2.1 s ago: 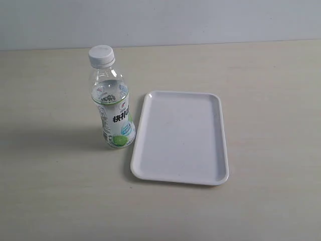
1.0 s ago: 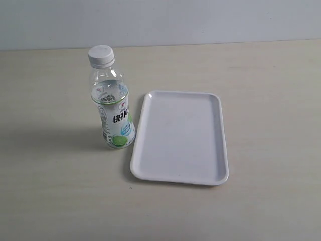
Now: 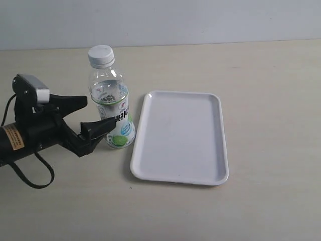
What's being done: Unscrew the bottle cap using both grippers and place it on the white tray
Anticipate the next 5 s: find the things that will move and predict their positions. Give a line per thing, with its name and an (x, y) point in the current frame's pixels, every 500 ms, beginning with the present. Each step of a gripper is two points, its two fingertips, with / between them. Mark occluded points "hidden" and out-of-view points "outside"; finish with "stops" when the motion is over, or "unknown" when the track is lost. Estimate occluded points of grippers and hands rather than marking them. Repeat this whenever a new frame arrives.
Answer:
clear plastic drink bottle: (112, 103) (112, 103) (111, 103) (109, 100) (110, 98) (125, 104) (130, 106) stops
white bottle cap: (101, 55) (101, 55) (100, 54) (96, 48) (106, 46) (137, 57) (147, 63) (148, 66) (149, 67) stops
robot's left gripper: (90, 100)/(117, 122) (107, 99)/(130, 118) (117, 102)/(137, 119) (117, 102)/(133, 114) (112, 96)/(128, 112) (131, 105)/(144, 127) (131, 107)/(143, 129) stops
robot's right gripper: outside outside outside outside outside outside (288, 13)/(318, 24) (175, 32)/(201, 35) (139, 68)/(166, 63) (134, 69)/(161, 66) (138, 70)/(162, 67)

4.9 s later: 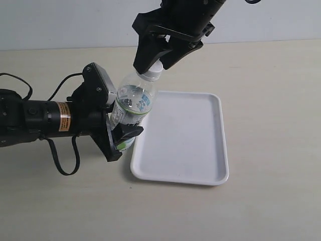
white bottle cap: (150, 68) (151, 66) (151, 65) (151, 64) (150, 64) (150, 64) (151, 64) (152, 64) (152, 62) (148, 58) (149, 59)
robot's right gripper: (137, 70)/(162, 67) (140, 70)/(159, 67) (141, 70)/(157, 64) (143, 72)/(155, 62) (148, 75)/(151, 59) (153, 77)/(146, 57) (156, 78)/(143, 57) (160, 77)/(142, 56) (162, 78)/(140, 55) (152, 80)/(135, 46) (127, 51)/(144, 33)

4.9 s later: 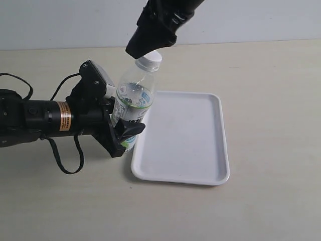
robot's right gripper: (130, 54)/(142, 30) (140, 62)/(164, 50) (140, 61)/(164, 49) (138, 67)/(161, 56) (139, 70)/(159, 59) (140, 67)/(153, 58) (146, 71)/(144, 52) (154, 72)/(137, 51) (157, 72)/(136, 46) (152, 76)/(143, 44) (139, 70)/(155, 51)

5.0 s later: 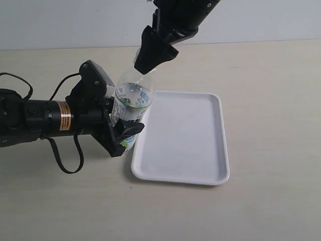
clear plastic drink bottle: (131, 104) (132, 104) (132, 104) (132, 104) (131, 104) (131, 104) (132, 103) (113, 92) (103, 92) stops
white bottle cap: (147, 58) (148, 58) (149, 58) (149, 57) (149, 56) (149, 56) (147, 44) (187, 16) (192, 90) (185, 122) (184, 127)
robot's left gripper: (131, 107)/(145, 127) (131, 107)/(145, 127) (131, 107)/(144, 127) (131, 107)/(144, 127) (131, 107)/(144, 127) (131, 107)/(144, 127) (130, 107)/(144, 127) (124, 98)/(139, 117) (110, 92)/(126, 108) stops
robot's right gripper: (139, 70)/(155, 51) (133, 65)/(160, 56) (138, 64)/(155, 59) (141, 68)/(152, 56) (148, 71)/(145, 52) (155, 72)/(139, 51) (156, 65)/(138, 43) (177, 27)/(181, 5) (180, 107)/(195, 99) (174, 131)/(188, 123) (175, 133)/(189, 125)

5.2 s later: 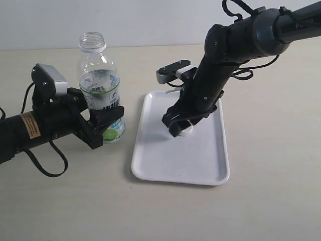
clear plastic drink bottle: (101, 92) (97, 87) (102, 94) (105, 98) (104, 99) (103, 100) stops
robot's left gripper: (109, 93)/(125, 109) (104, 89)/(122, 104) (107, 97)/(124, 110) (112, 98)/(128, 112) (112, 97)/(129, 113) (110, 96)/(132, 115) (90, 103)/(113, 124) (75, 115)/(75, 115) (17, 84)/(17, 84) (3, 80)/(3, 81) outside/(0, 80)
robot's right gripper: (173, 135)/(192, 123) (179, 126)/(200, 113) (185, 116)/(207, 101) (186, 117)/(208, 102) (185, 118)/(207, 103) (185, 122)/(208, 108) (186, 109)/(210, 95) (219, 96)/(227, 92) (265, 74)/(265, 74) (265, 77)/(265, 77) (265, 77)/(265, 77)

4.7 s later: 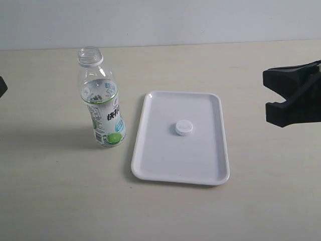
robot's left gripper: (3, 80)/(3, 81) outside outside outside outside outside stops
robot's right gripper: (265, 77)/(265, 77) (265, 78)/(265, 78) (265, 78)/(265, 78) (265, 78)/(265, 78) (265, 78)/(265, 78) (265, 78)/(265, 78) (265, 78)/(265, 78) (265, 79)/(265, 79) outside outside outside

